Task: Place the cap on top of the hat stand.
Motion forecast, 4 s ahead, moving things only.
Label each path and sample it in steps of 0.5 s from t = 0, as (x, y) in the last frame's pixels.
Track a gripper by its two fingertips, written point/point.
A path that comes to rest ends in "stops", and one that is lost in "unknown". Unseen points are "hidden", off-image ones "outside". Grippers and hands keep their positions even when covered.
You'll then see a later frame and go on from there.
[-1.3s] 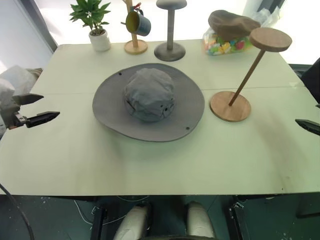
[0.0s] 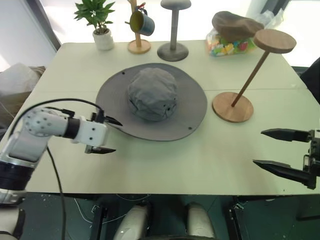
grey wide-brimmed hat: (152, 101) (159, 96) (167, 73) (213, 30) (253, 46) (264, 81) (260, 90) (258, 88) (255, 86)
left gripper: (122, 125)/(116, 150) (138, 108)/(135, 127) (148, 82)/(149, 89) (192, 26)/(194, 30) (228, 33)/(227, 36) (230, 77)/(228, 80) (207, 95)/(206, 102) (169, 90)/(169, 106) (129, 74)/(134, 96)
right gripper: (261, 133)/(253, 160) (259, 131)/(249, 159) (282, 114)/(266, 140) outside outside outside outside outside outside

